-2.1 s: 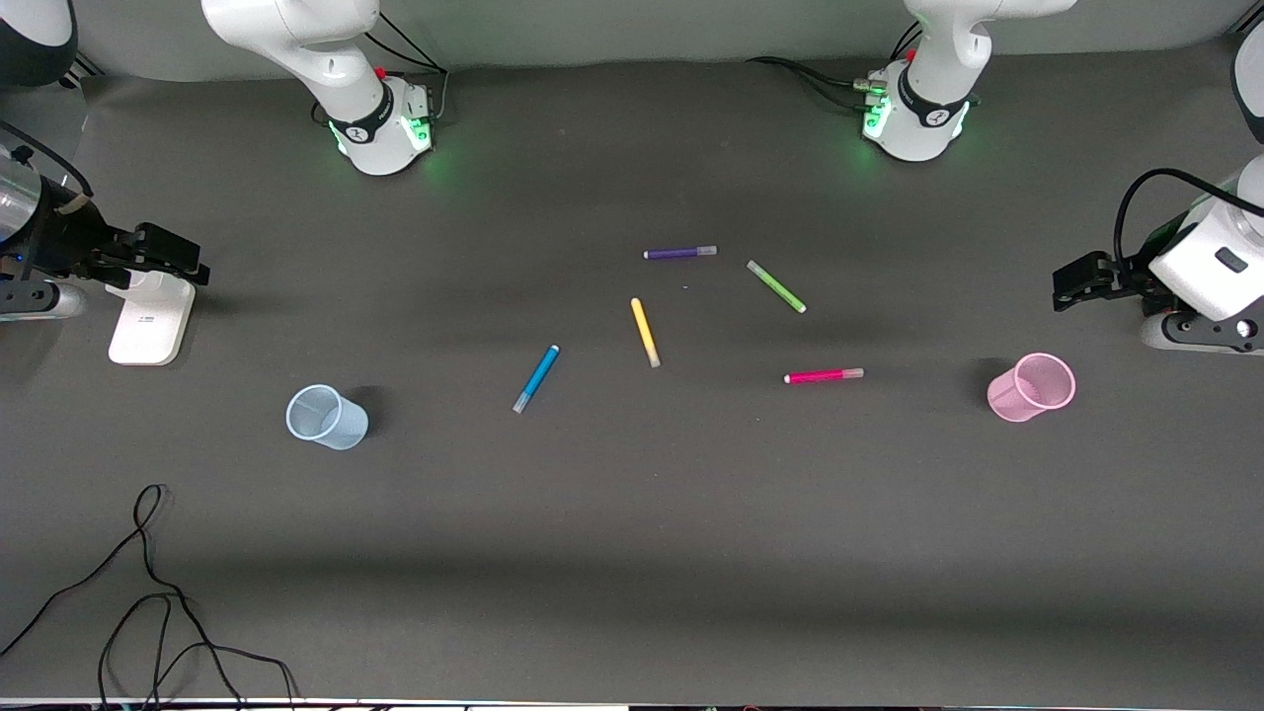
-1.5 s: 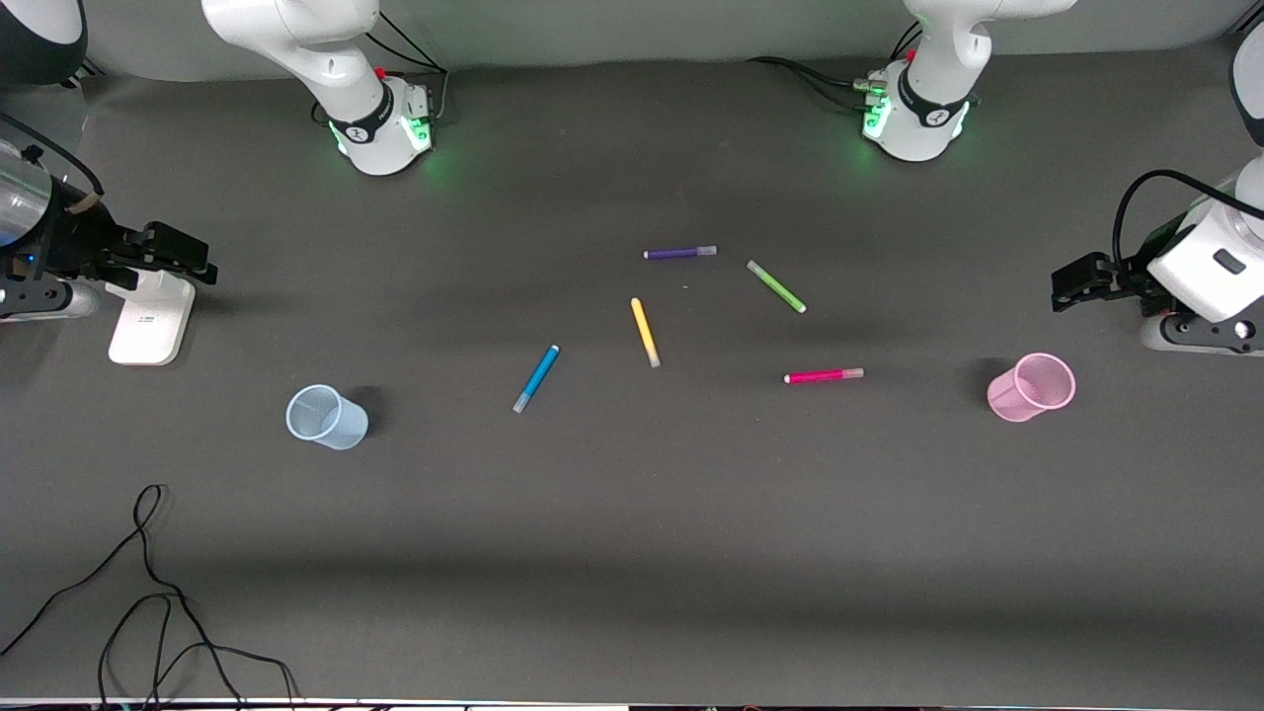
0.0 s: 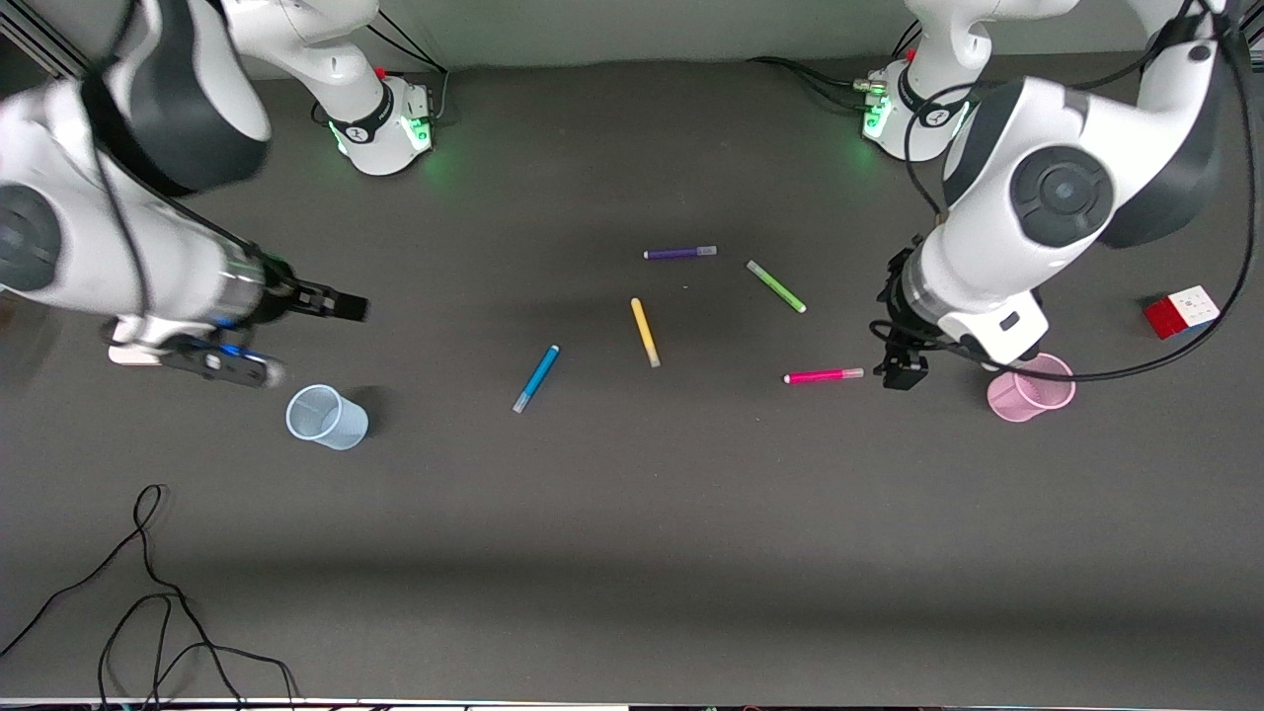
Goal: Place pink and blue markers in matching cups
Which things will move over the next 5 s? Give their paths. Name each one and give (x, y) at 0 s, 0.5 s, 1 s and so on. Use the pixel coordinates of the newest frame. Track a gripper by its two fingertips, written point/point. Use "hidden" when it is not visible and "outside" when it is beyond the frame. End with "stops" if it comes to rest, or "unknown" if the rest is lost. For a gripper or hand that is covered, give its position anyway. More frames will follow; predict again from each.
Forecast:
blue marker: (535, 379) (535, 379) (535, 379) (535, 379) (535, 380) (537, 382) (539, 384) (475, 371) (370, 349) (270, 330) (265, 366)
pink marker: (824, 375) (824, 375) (824, 375) (824, 375) (825, 377) (834, 391) (844, 404) (900, 399) (988, 383) (1071, 367) (1079, 354)
robot's left gripper: (881, 370)/(884, 304) (856, 402)/(852, 344) (842, 418)/(835, 365) (828, 418)/(818, 369) (824, 416)/(814, 368) (823, 410)/(817, 384) (827, 409)/(824, 400) (872, 417)/(871, 406) (959, 402)/(961, 390) (1057, 364)/(1066, 355) (1072, 342)/(1084, 338)
robot's right gripper: (300, 295)/(364, 309) (405, 340)/(462, 365) (449, 381)/(498, 407) (470, 389)/(515, 416) (482, 393)/(524, 421) (506, 392)/(542, 418) (521, 399)/(532, 407) (489, 407)/(497, 413) (353, 380)/(362, 387) (235, 353)/(244, 361) (230, 377)/(240, 384)

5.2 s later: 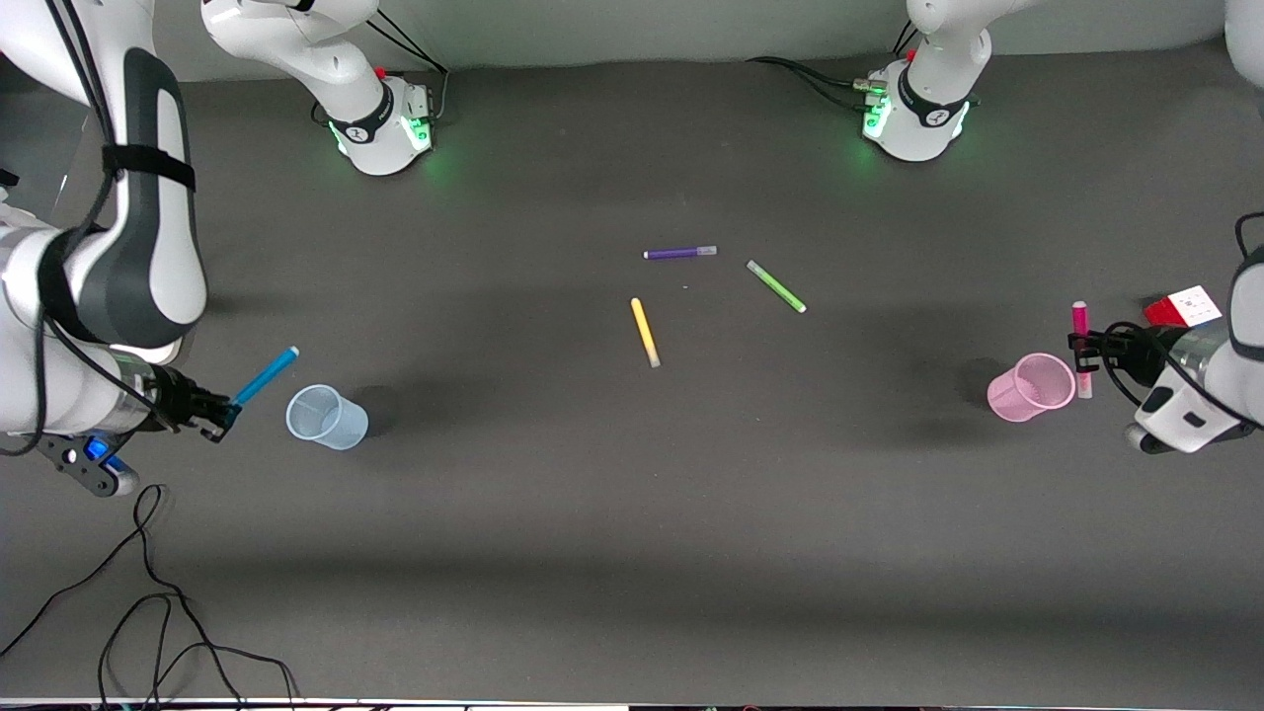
blue marker: (263, 379) (277, 419) (281, 430) (299, 426) (312, 421) stops
pink marker: (1082, 350) (1076, 365) (1059, 359) (1049, 360) (1038, 367) (1036, 374) stops
robot's left gripper: (1073, 341)/(1085, 339) (1069, 355)/(1080, 354) (1051, 349)/(1062, 348) (1043, 349)/(1054, 349) (1033, 352)/(1057, 351) (1056, 368)/(1118, 363) (1104, 357)/(1178, 357) (1086, 316)/(1164, 316) (1064, 301)/(1146, 302) stops
robot's right gripper: (226, 406)/(235, 413) (239, 436)/(246, 444) (242, 442)/(248, 451) (265, 438)/(270, 447) (245, 423)/(265, 455) (147, 363)/(196, 403) (118, 314)/(180, 331) (142, 289)/(208, 296) (155, 274)/(221, 274) (134, 270)/(199, 271) (132, 269)/(198, 270)

